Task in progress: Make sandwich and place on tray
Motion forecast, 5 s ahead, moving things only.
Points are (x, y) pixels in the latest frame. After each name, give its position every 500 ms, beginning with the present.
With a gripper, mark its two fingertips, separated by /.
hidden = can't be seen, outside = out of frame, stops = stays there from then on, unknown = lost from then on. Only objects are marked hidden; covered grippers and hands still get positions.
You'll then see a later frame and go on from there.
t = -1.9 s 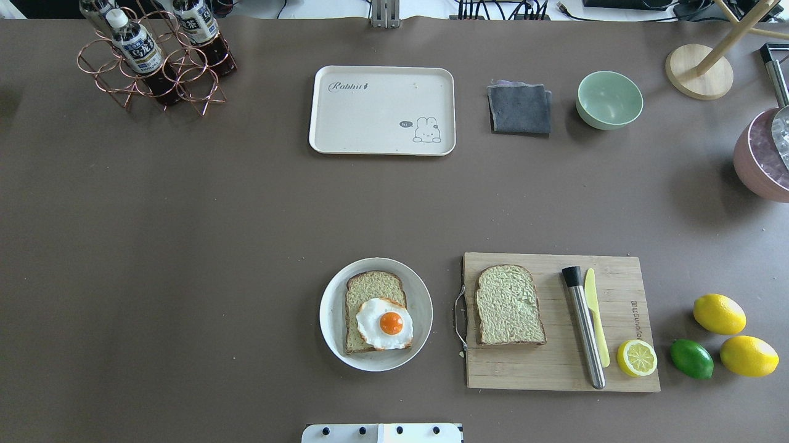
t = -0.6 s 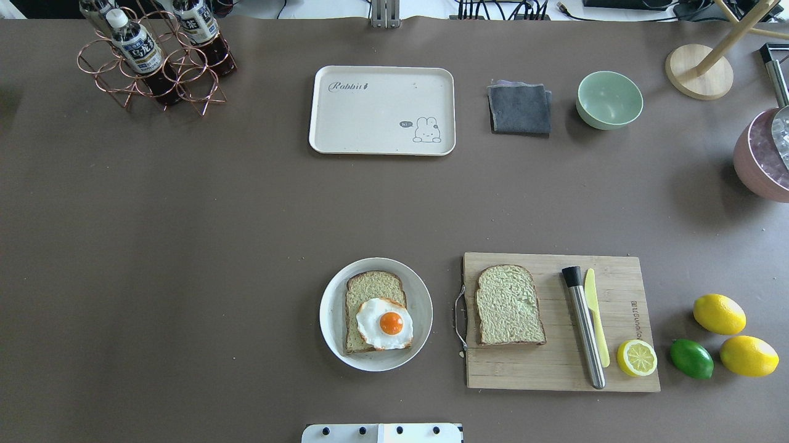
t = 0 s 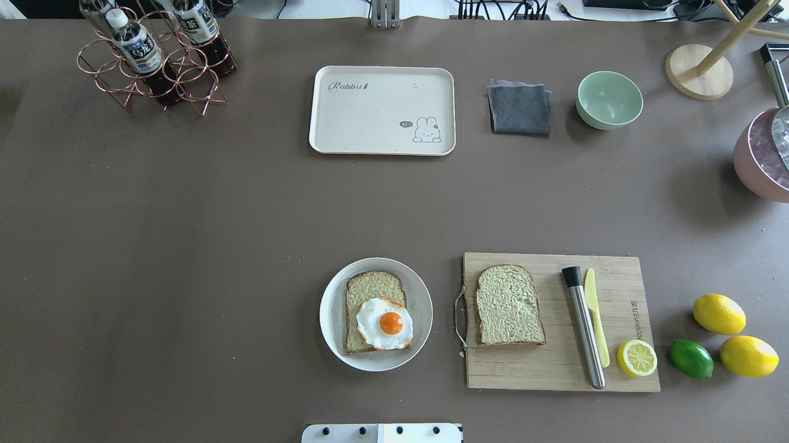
robot's left gripper: outside outside outside outside outside outside outside (52, 122)/(93, 134) (186, 172)/(228, 174) (248, 199)/(291, 199) (255, 202)/(299, 202)
robot's right gripper: outside outside outside outside outside outside outside (758, 186)/outside (648, 200)/(695, 208) (568, 256)/(615, 266) (536, 300)/(582, 305)

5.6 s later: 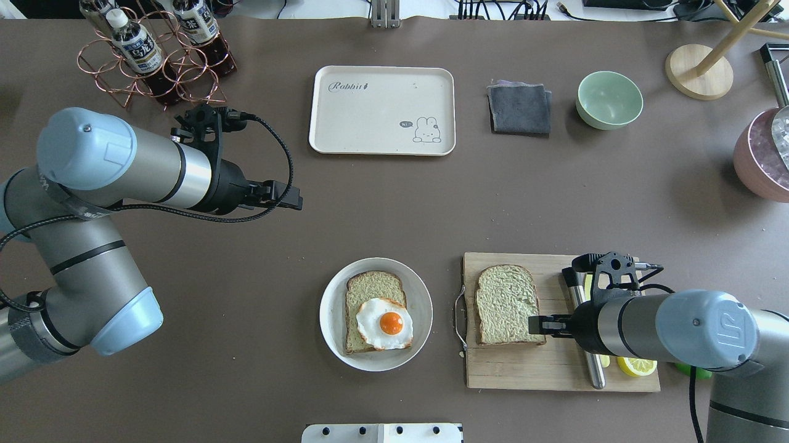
plain bread slice: (509, 305) (508, 305) (505, 303) (501, 302) (497, 295) (471, 284) (394, 291) (369, 299) (364, 303) (373, 305) (379, 305)
robot's right gripper: (529, 324)/(561, 325) (527, 326)/(554, 326) (524, 327)/(542, 327) (522, 325)/(525, 325) (519, 312)/(521, 312) (473, 303)/(475, 304) (413, 314)/(415, 315) (389, 321)/(391, 320) (391, 324)/(393, 324) (403, 323)/(405, 322) (401, 320)/(429, 317)

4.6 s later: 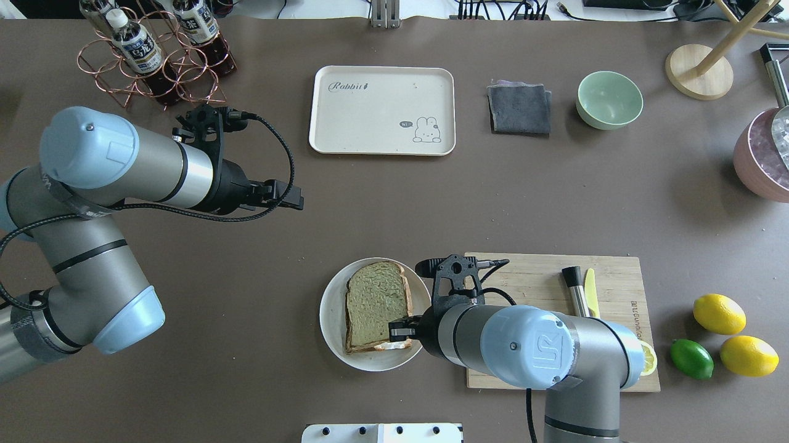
plain bread slice: (376, 305) (380, 305) (380, 305) (380, 305) (380, 305) (380, 305) (382, 305) (392, 275) (396, 222) (396, 113) (391, 86)
round white plate: (376, 314) (376, 314) (376, 314) (376, 314) (376, 314) (376, 314) (378, 314) (385, 284) (388, 233) (388, 124) (382, 95)
bread slice with egg topping: (376, 313) (376, 313) (376, 313) (376, 313) (376, 313) (376, 313) (378, 313) (386, 282) (389, 232) (389, 124) (383, 96)
fried egg: (385, 324) (385, 324) (385, 324) (385, 324) (385, 324) (385, 324) (387, 324) (396, 294) (398, 243) (397, 134) (391, 105)
robot's left gripper: (258, 204)/(301, 203) (262, 209)/(305, 208) (266, 228)/(310, 225) (290, 283)/(333, 278) (299, 308)/(339, 305) (314, 317)/(336, 315) (326, 319)/(331, 319) (332, 289)/(333, 289) (329, 198)/(330, 198) (340, 120)/(342, 120) (334, 91)/(335, 91)
robot's right gripper: (405, 322)/(410, 322) (403, 316)/(441, 312) (473, 253)/(521, 256) (599, 179)/(651, 176) (692, 149)/(745, 136) (705, 146)/(758, 133) (707, 146)/(760, 132) (713, 151)/(766, 137) (718, 156)/(771, 142) (724, 157)/(777, 143) (729, 155)/(783, 142)

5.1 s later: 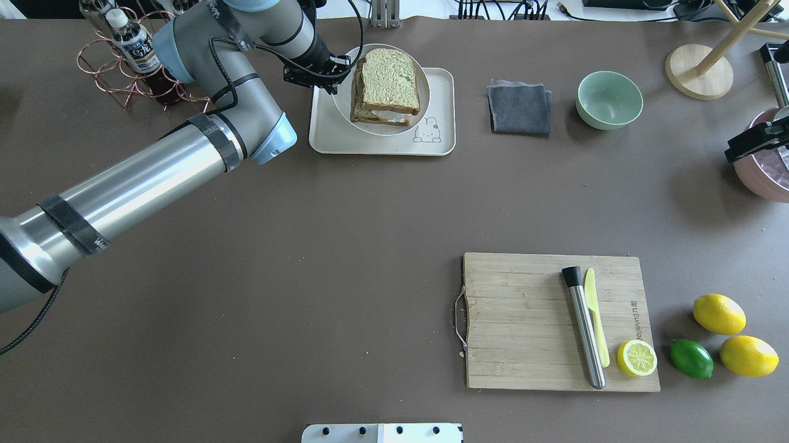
plain bread slice: (390, 81) (404, 85) (394, 98) stops
round white plate: (381, 90) (394, 94) (392, 108) stops
bread slice with egg topping: (382, 91) (395, 96) (392, 110) stops
fried egg: (390, 100) (403, 104) (396, 116) stops
robot's left gripper: (334, 90)/(335, 89) (349, 92)/(350, 92) (315, 87)/(351, 86) (272, 103)/(314, 101) (176, 98)/(220, 99) (36, 96)/(79, 109) outside outside outside stops
robot's right gripper: (730, 155)/(783, 142) (732, 155)/(785, 142) (733, 156)/(786, 143) (766, 155)/outside outside outside outside outside outside stops

